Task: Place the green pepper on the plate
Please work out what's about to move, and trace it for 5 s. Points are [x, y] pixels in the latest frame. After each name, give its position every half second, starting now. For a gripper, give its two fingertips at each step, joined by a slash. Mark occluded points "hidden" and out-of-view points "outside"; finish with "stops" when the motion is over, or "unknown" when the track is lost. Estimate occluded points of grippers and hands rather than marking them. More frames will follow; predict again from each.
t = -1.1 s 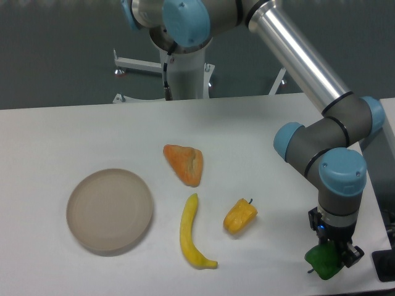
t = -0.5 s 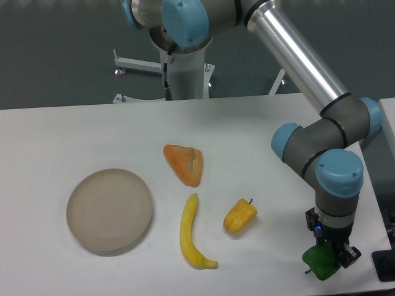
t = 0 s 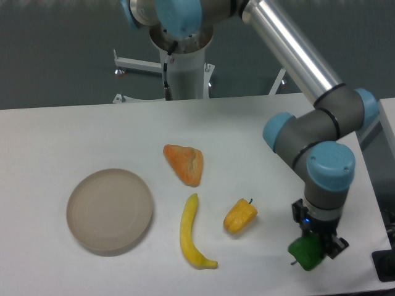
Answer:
green pepper: [307, 252] [236, 222] [174, 209] [125, 203] [114, 202] [105, 202] [104, 204] [104, 204] [108, 203] stops
gripper: [323, 255]/[315, 246] [250, 209]/[240, 203] [182, 207]/[172, 202] [133, 198]/[124, 193] [123, 196]/[115, 189] [116, 202]/[109, 194] [116, 203]/[109, 195] [117, 204]/[108, 194] [124, 208]/[103, 185] [149, 205]/[124, 184] [217, 201]/[188, 181]

